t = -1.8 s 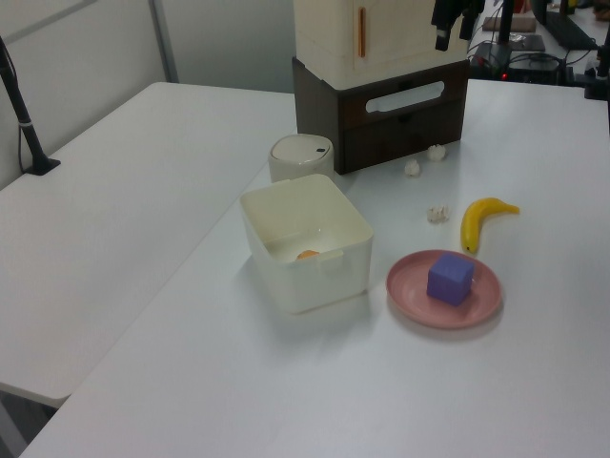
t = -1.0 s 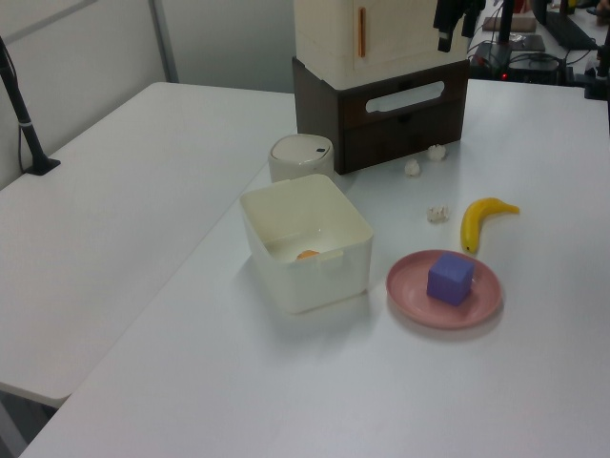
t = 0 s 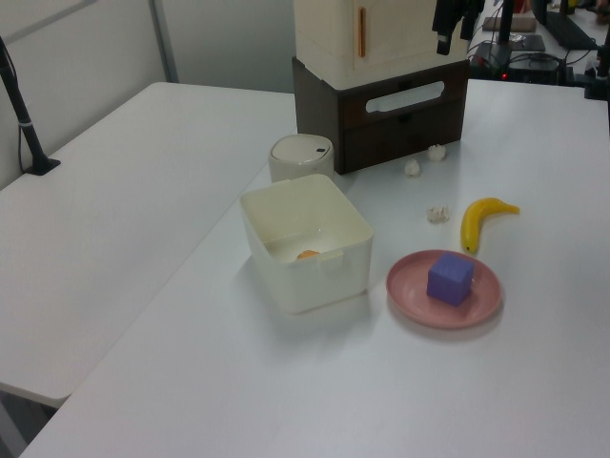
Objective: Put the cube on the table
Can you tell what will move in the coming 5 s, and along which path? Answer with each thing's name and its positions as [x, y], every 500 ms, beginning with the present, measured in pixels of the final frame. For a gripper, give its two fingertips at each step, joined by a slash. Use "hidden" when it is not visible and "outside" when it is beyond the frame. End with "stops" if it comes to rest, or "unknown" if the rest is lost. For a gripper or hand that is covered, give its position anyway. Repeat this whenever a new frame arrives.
gripper: [466, 40]/[444, 55] [461, 53]/[441, 69] [461, 55]/[441, 70] [460, 57]/[440, 73] [457, 63]/[438, 80] [468, 81]/[454, 99] [477, 114]/[473, 139] [478, 174]/[479, 206] [448, 234]/[437, 270] [450, 257]/[440, 295] [457, 261]/[448, 299]

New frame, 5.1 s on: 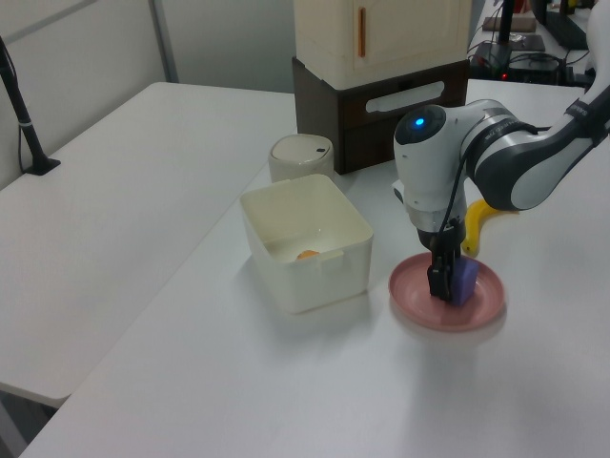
purple cube: [457, 281] [456, 281] [456, 281] [456, 281] [456, 281] [456, 281] [456, 281] [455, 279] [441, 253] [422, 205] [423, 180]
gripper: [456, 260]/[447, 298] [460, 237]/[449, 275] [470, 231]/[460, 270] [484, 224]/[474, 265] [485, 238]/[471, 279] [473, 254]/[456, 293] [472, 256]/[454, 294] [473, 267]/[460, 298] [467, 266]/[456, 290] [440, 203]/[423, 221] [441, 178]/[422, 193]

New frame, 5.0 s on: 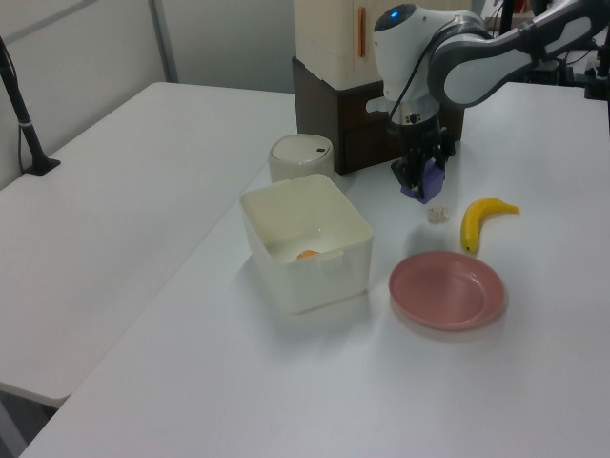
gripper: [441, 180]/[422, 195] [445, 173]/[425, 185] [447, 175]/[427, 188] [453, 165]/[422, 186] [447, 120]/[412, 135] [477, 44]/[441, 53] [508, 9]/[479, 15] [476, 32]/[447, 38] [473, 37]/[444, 44] [467, 52]/[439, 61] [467, 52]/[439, 61]

